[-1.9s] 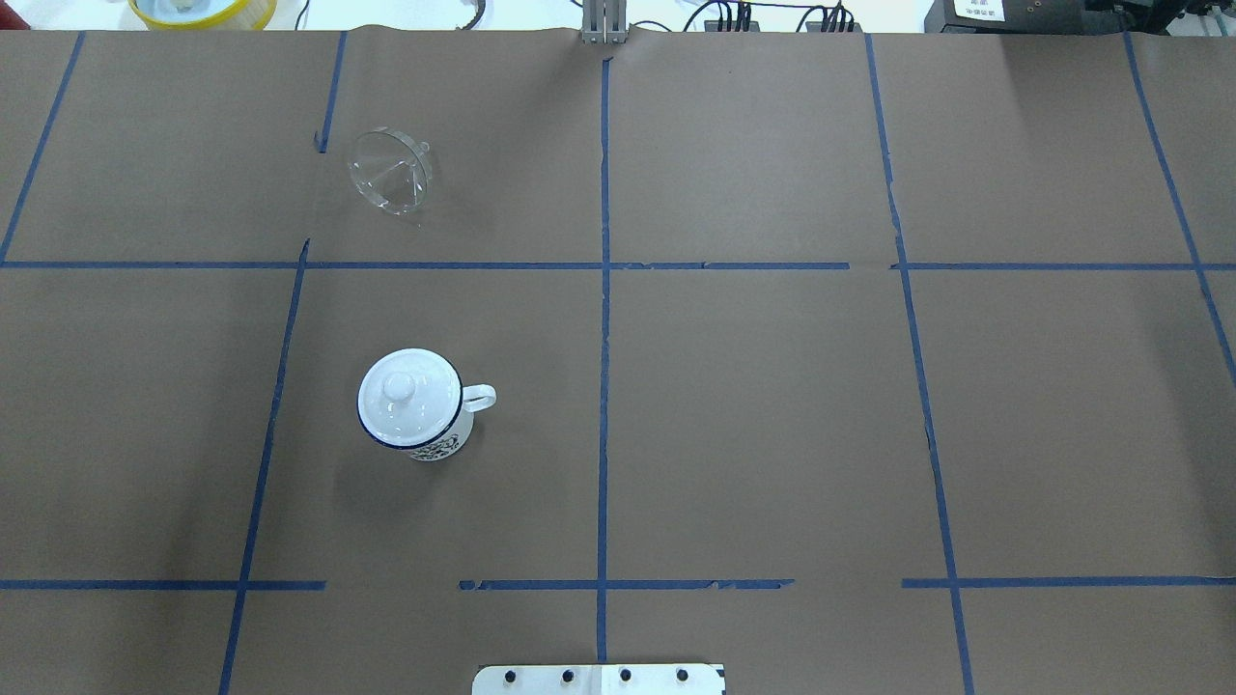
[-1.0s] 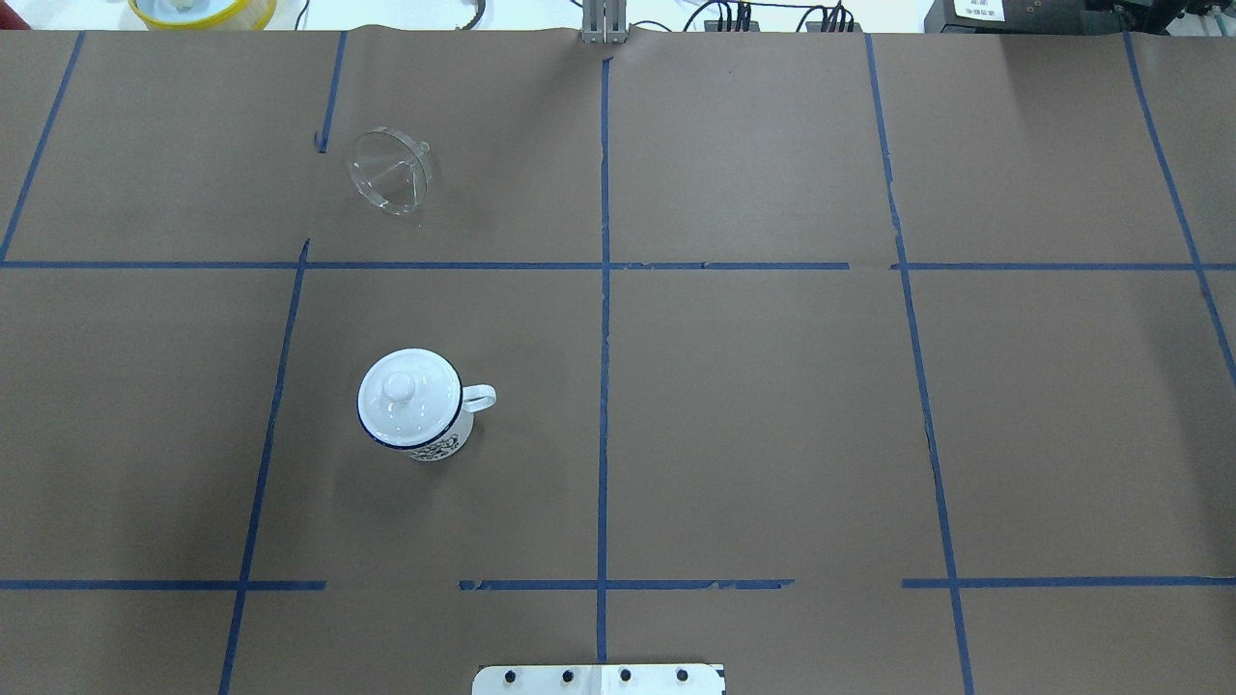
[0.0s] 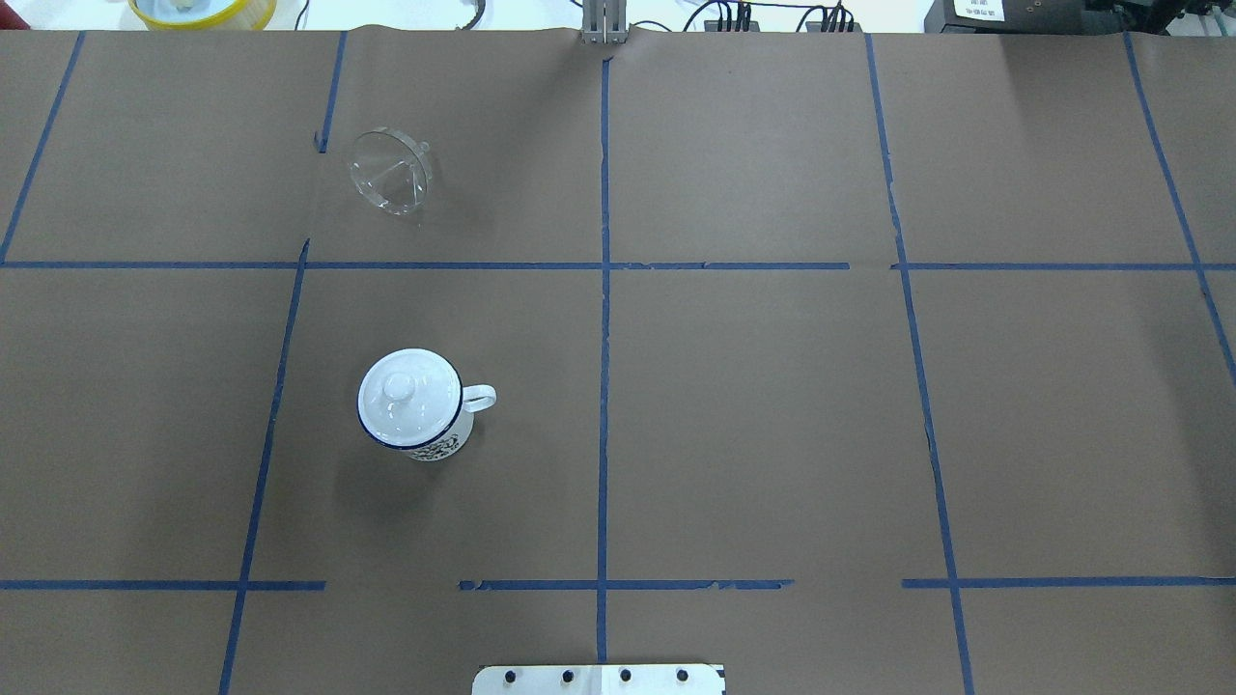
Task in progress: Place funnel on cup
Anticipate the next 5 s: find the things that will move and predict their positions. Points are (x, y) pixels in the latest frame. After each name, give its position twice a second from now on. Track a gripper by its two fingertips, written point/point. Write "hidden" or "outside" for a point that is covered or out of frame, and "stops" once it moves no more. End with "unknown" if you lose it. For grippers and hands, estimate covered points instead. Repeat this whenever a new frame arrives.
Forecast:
white round lid with knob: (408, 398) (408, 398) (408, 398) (408, 398) (408, 398) (408, 398) (408, 398) (408, 398) (408, 398) (378, 376) (238, 375)
robot's left gripper: outside (126, 241)/(207, 238) (274, 338)/(355, 325) (334, 376)/(416, 362) (361, 387)/(431, 376) (368, 388)/(430, 378) (375, 388)/(424, 381) (377, 388)/(423, 381) (385, 388)/(417, 384) (359, 361)/(392, 356) (208, 363)/(245, 364)

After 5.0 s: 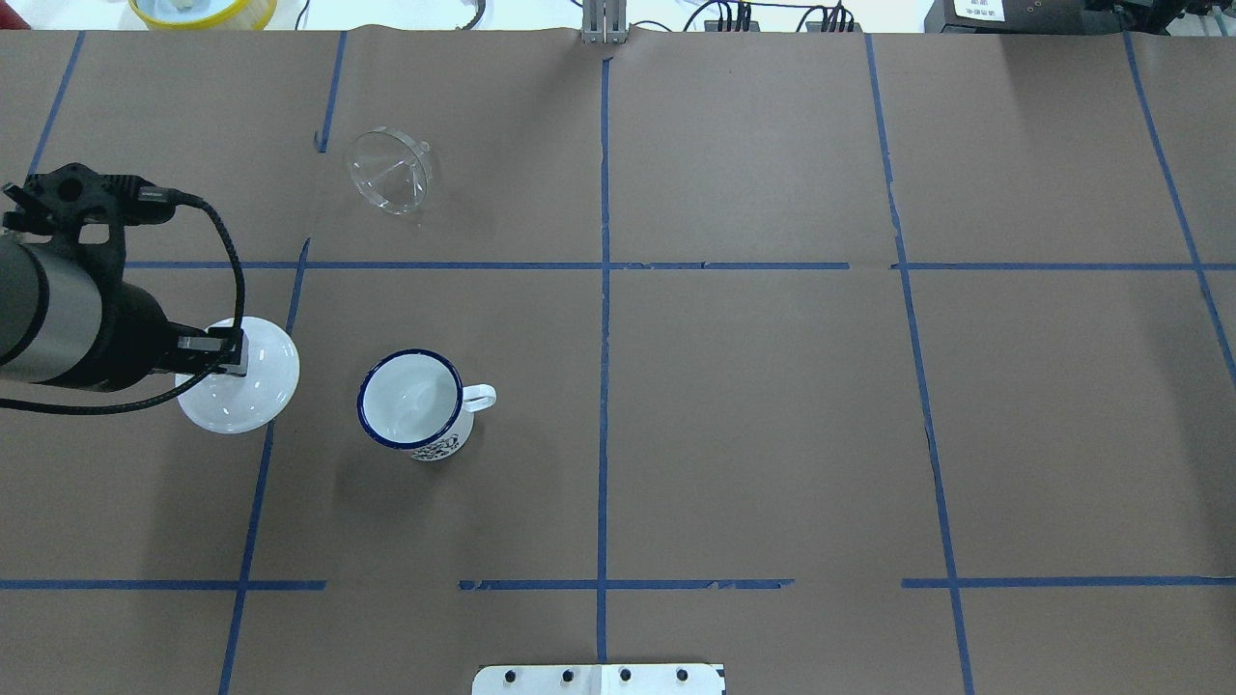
white round lid with knob: (238, 375) (275, 412) (297, 446) stops
robot's left gripper: (208, 363)/(245, 364) (243, 400)/(274, 399) (274, 441)/(302, 441) (277, 452)/(305, 452) (267, 440)/(312, 439) (248, 359)/(323, 343) (333, 257)/(378, 200) (395, 211)/(416, 147) (403, 193)/(418, 134) (384, 151)/(392, 109) (378, 150)/(385, 109)

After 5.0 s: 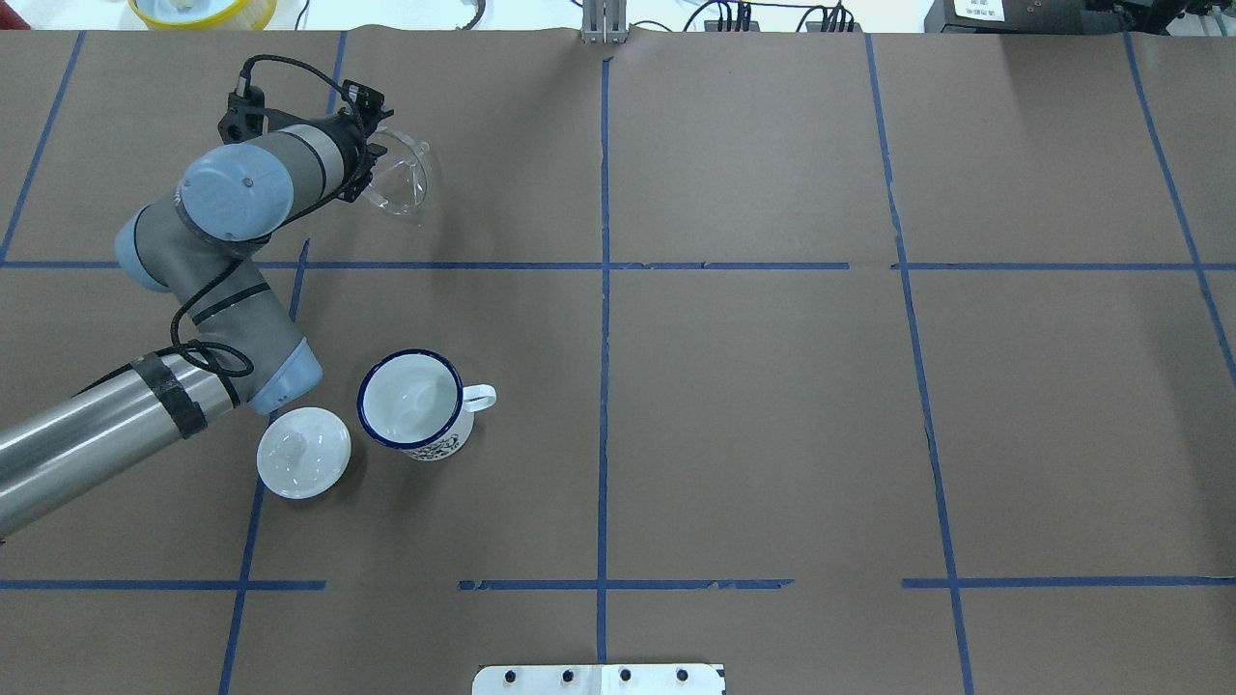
clear glass funnel: (390, 170) (387, 164) (401, 145) (390, 161) (345, 251) (373, 332) (391, 366) (400, 383) (407, 396) stops
robot's left gripper: (378, 150)/(385, 109) (386, 129)/(387, 126) (413, 93)/(414, 89) (418, 106)/(420, 102) (389, 214)/(393, 211) (414, 315)/(418, 314) (444, 356)/(448, 355) (449, 371)/(452, 370) (447, 381)/(451, 380) (430, 386)/(471, 373) (333, 330)/(418, 320)

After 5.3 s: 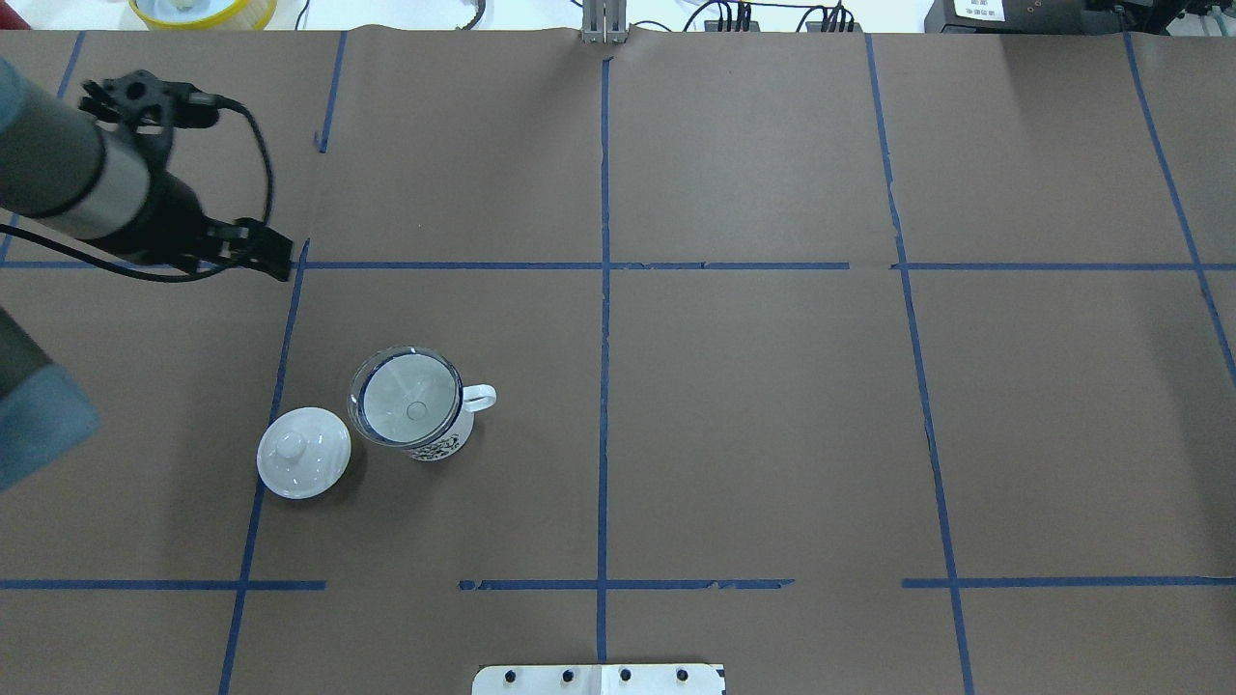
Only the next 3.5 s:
robot's left gripper: (203, 267)/(287, 274) outside outside outside stops

